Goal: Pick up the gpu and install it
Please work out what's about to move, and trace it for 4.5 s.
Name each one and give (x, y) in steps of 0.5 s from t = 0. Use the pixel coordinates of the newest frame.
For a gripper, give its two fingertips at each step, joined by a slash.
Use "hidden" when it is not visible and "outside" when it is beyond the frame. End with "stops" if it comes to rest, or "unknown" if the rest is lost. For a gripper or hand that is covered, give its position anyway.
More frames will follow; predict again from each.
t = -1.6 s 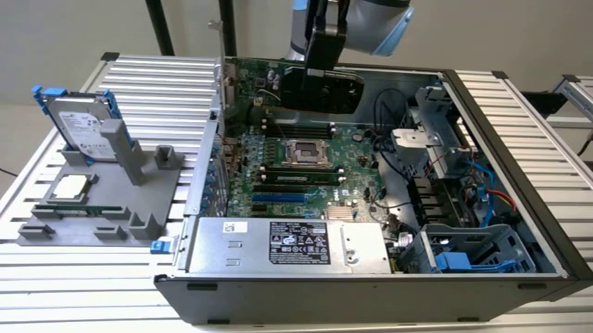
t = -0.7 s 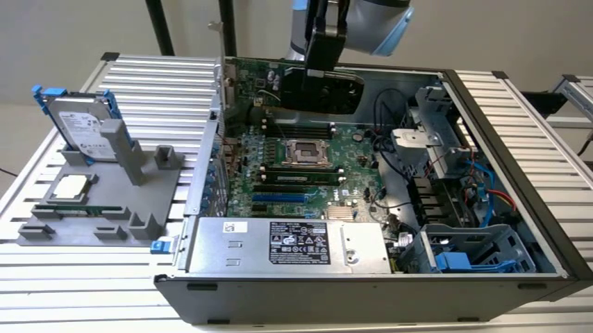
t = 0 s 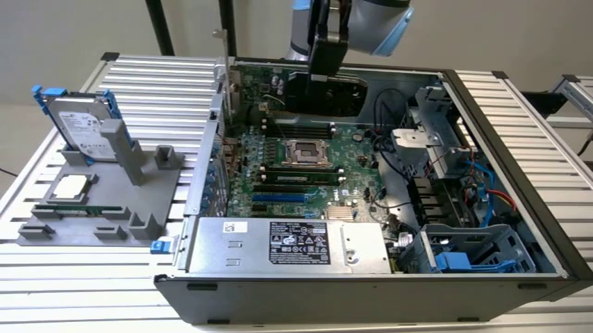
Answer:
graphics card with black cooler: (294, 91) (297, 94) (299, 96) (301, 98) stops
gripper: (316, 90)/(316, 90) (318, 92)/(318, 92) (321, 94)/(321, 94) (323, 95)/(323, 95) (324, 97)/(324, 97) stops

